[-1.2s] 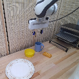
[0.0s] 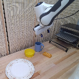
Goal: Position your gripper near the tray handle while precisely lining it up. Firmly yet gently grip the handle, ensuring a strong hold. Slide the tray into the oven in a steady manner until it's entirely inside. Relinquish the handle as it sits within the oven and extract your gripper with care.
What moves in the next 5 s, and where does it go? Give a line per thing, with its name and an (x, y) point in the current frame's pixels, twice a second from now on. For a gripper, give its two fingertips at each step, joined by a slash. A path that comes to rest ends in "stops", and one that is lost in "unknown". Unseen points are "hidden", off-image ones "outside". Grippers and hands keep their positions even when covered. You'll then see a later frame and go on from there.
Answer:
gripper: (48, 32)/(42, 36) (51, 32)/(46, 36) (55, 31)/(50, 37) (58, 33)/(54, 39) (60, 33)/(57, 38) (63, 33)/(60, 38) (64, 34)/(60, 40) (65, 36)/(62, 41) (63, 38)/(63, 39) (63, 39)/(63, 39) (63, 38)/(63, 39)

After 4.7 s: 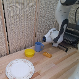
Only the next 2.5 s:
gray ribbed oven tray: (68, 36) (69, 36) (70, 35) (71, 35) (73, 34) (74, 34)
gripper: (63, 39)/(63, 39) (64, 38)/(64, 38) (65, 37)/(64, 37) (66, 37)/(66, 37) (68, 36)/(68, 37) (70, 36)/(70, 36)

